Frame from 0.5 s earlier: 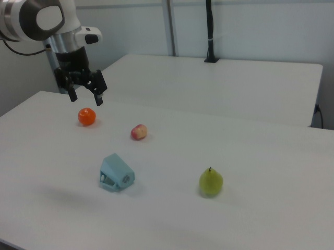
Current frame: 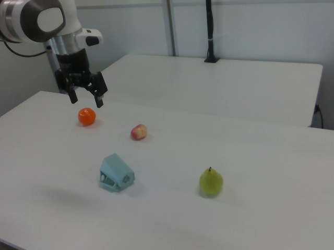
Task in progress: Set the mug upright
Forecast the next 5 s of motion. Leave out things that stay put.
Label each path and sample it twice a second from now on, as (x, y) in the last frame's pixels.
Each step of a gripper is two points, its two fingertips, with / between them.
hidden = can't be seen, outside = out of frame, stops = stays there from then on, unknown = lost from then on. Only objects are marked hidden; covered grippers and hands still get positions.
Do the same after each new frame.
light blue mug: (117, 172) (117, 172) (117, 172) (117, 172) (117, 173) (116, 176) (114, 174) (110, 167) (103, 159) (93, 151) (93, 147)
black robot gripper: (75, 103)/(100, 106) (83, 122)/(105, 121) (91, 140)/(110, 137) (98, 152)/(113, 148) (104, 161)/(116, 158) (111, 167)/(120, 164) (115, 168)/(121, 166) (113, 162)/(118, 161) (109, 155)/(113, 155) (101, 147)/(105, 147) (97, 143)/(107, 143)

